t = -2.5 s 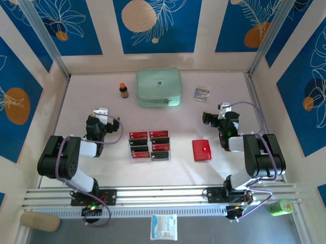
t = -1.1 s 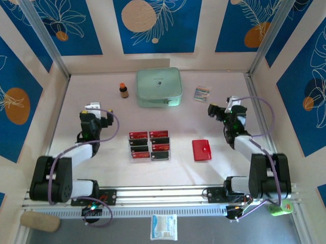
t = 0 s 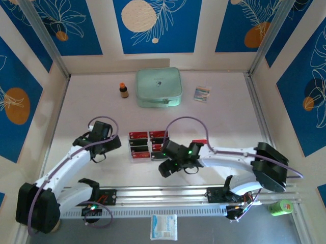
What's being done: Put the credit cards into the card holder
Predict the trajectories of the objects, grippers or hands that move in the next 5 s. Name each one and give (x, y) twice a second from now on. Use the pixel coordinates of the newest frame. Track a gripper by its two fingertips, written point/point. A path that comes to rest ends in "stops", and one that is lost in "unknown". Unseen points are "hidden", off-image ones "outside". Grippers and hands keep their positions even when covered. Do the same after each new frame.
red card holder wallet: (202, 150) (202, 150) (202, 150) (202, 150) (202, 150) (202, 150) (202, 150) (202, 150) (200, 148) (197, 146) (194, 144)
clear stand with red and black cards: (149, 145) (150, 145) (152, 143) (160, 131) (165, 123) (167, 121) stops
robot's left gripper: (97, 149)/(115, 142) (102, 150)/(120, 145) (107, 149)/(124, 145) (118, 136)/(135, 132) (124, 126)/(140, 123) (118, 125)/(136, 122) (115, 130)/(133, 127) (125, 137)/(142, 133) (131, 136)/(147, 132) stops
robot's right gripper: (165, 169)/(178, 161) (163, 166)/(177, 157) (164, 158)/(178, 151) (171, 144)/(186, 141) (171, 136)/(186, 134) (178, 138)/(193, 137) (202, 140)/(214, 147) (205, 151)/(213, 160) (203, 151)/(210, 159) (203, 151)/(209, 157) (205, 153)/(206, 153)

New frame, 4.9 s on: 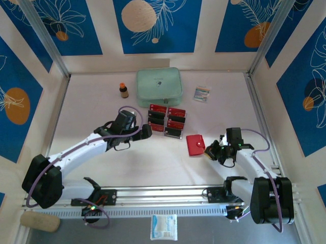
red card holder wallet: (196, 145) (187, 140) (179, 136) (172, 136) (167, 139) (162, 142) (160, 143) stops
robot's left gripper: (133, 135)/(149, 132) (134, 134)/(150, 131) (141, 130)/(155, 123) (144, 128)/(150, 113) (136, 131)/(144, 117) (127, 144)/(145, 141) (129, 140)/(147, 141) (128, 141)/(146, 143) stops
robot's right gripper: (205, 153)/(206, 153) (206, 145)/(206, 145) (188, 134)/(188, 134) (169, 111)/(170, 111) (166, 124)/(166, 124) (171, 145)/(176, 147) (169, 143)/(174, 146) (168, 142)/(173, 144) (166, 140)/(170, 142) (168, 141)/(168, 141) (168, 144)/(169, 144)

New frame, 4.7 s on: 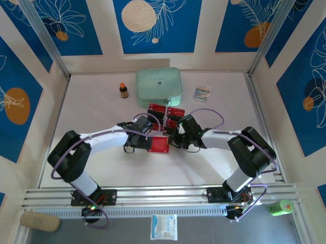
red card holder wallet: (158, 144) (158, 145) (159, 147) (166, 146) (165, 133) (163, 129) (161, 129) (158, 124) (151, 118) (153, 119) (155, 119)
robot's left gripper: (129, 142)/(147, 144) (130, 143)/(147, 146) (130, 142)/(147, 145) (131, 131)/(149, 134) (142, 137)/(157, 151) (151, 130)/(165, 144) (154, 127)/(166, 136) (160, 131)/(161, 131) (143, 116)/(144, 117) (152, 119)/(153, 119) (154, 119)/(154, 118)
robot's right gripper: (168, 143)/(169, 143) (168, 144)/(169, 144) (170, 145)/(170, 145) (172, 143)/(172, 143) (170, 127)/(170, 127) (167, 122)/(167, 122) (165, 124)/(165, 124) (165, 124)/(165, 124) (177, 107)/(181, 110) (162, 122)/(170, 122) (159, 123)/(169, 121)

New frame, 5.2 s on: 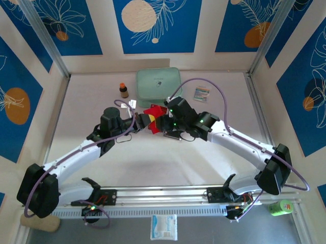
red card holder wallet: (155, 119) (158, 121) (161, 118) (162, 116) (163, 115) (164, 113) (165, 112) (165, 112) (165, 111) (164, 111) (166, 121)
robot's left gripper: (154, 119)/(154, 119) (155, 120)/(155, 119) (158, 116)/(158, 116) (159, 115)/(159, 114) (160, 113)/(160, 113) (160, 111)/(160, 111) (160, 110)/(160, 110) (161, 110)/(161, 109) (161, 109)/(161, 109) (161, 109)/(161, 109) (153, 114)/(155, 110)
robot's right gripper: (159, 122)/(169, 120) (187, 124)/(195, 125) (174, 122)/(185, 124) (171, 111)/(177, 113) (172, 114)/(176, 115) (175, 114)/(177, 115) (175, 110)/(178, 112) (174, 111)/(175, 112) (174, 112)/(174, 114) (173, 113)/(173, 113) (175, 122)/(175, 122)

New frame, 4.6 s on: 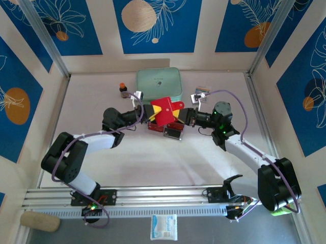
red card holder wallet: (164, 111) (167, 123) (167, 131) (166, 138) (165, 146) (165, 151) (162, 153) (157, 154) (152, 154) stops
robot's left gripper: (161, 110)/(160, 109) (150, 113)/(155, 110) (147, 119)/(163, 121) (145, 130)/(163, 134) (133, 135)/(151, 141) (129, 141)/(147, 147) (137, 139)/(155, 145) (131, 146)/(148, 153) (129, 146)/(146, 154) (129, 146)/(146, 154) (132, 144)/(148, 152)
robot's right gripper: (173, 113)/(173, 113) (175, 125)/(175, 125) (172, 134)/(172, 134) (175, 137)/(175, 137) (174, 147)/(174, 147) (174, 152)/(174, 152) (171, 152)/(172, 152) (168, 153)/(168, 153) (165, 153)/(170, 156) (175, 150)/(177, 152) (170, 150)/(170, 150)

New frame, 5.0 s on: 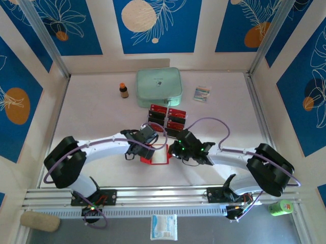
clear stand with red and black cards: (167, 121) (167, 121) (167, 121) (167, 121) (167, 121) (167, 121) (167, 121) (167, 121) (167, 120) (169, 113) (169, 113)
robot's left gripper: (132, 143)/(148, 152) (127, 143)/(144, 150) (125, 147)/(141, 153) (132, 139)/(150, 143) (150, 142)/(165, 140) (142, 151)/(158, 150) (141, 151)/(156, 152) stops
robot's right gripper: (170, 150)/(171, 150) (173, 152)/(174, 152) (173, 154)/(173, 154) (173, 155)/(173, 155) (173, 155)/(173, 155) (174, 153)/(174, 153) (173, 148)/(173, 148) (165, 136)/(165, 136) (161, 133)/(161, 133) (162, 125)/(162, 125) (160, 139)/(160, 139)

